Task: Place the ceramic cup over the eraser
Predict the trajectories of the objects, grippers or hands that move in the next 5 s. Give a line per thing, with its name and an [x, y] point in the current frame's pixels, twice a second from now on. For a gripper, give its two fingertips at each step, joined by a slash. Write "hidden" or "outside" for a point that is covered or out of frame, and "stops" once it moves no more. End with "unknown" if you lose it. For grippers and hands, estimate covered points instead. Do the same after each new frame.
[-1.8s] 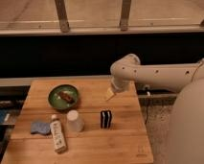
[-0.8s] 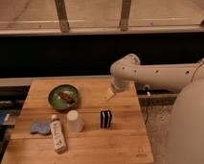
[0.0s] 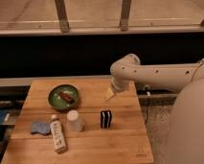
robot's right gripper: [106, 99]/[124, 90] [106, 99]/[124, 90] [98, 97]/[114, 85] [77, 100]/[90, 85] [74, 101]/[88, 85] [75, 109]/[89, 91] [72, 114]/[86, 95] [65, 120]/[78, 99] [64, 124]/[76, 104] [66, 125]/[78, 106] [67, 126]/[80, 108]

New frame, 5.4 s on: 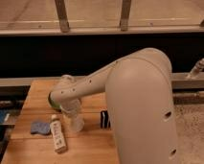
white ceramic cup: [75, 121] [76, 120] [80, 113] [92, 95] [107, 83] [117, 91] [123, 101] [117, 108] [111, 112] [108, 111] [106, 111]
robot's right gripper: [70, 125]/[78, 112] [73, 119]/[75, 117] [78, 111]/[79, 110] [90, 93]/[91, 92] [105, 79]/[106, 78] [124, 82]/[125, 81] [124, 96]/[125, 95] [119, 102]/[120, 101] [112, 106]/[113, 105] [109, 106]/[110, 105] [106, 105]/[107, 104]

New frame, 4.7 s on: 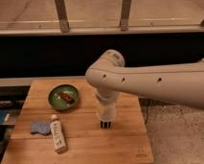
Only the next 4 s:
white ceramic cup: [106, 111] [106, 111] [106, 113] [104, 117] stops
robot's right gripper: [108, 106]/[109, 105] [106, 105]/[107, 104] [107, 107]/[108, 106] [105, 111]/[106, 110] [104, 113]/[106, 111] [104, 113]/[105, 111] [104, 113]/[105, 111] [101, 116]/[107, 109] [97, 121]/[111, 104]

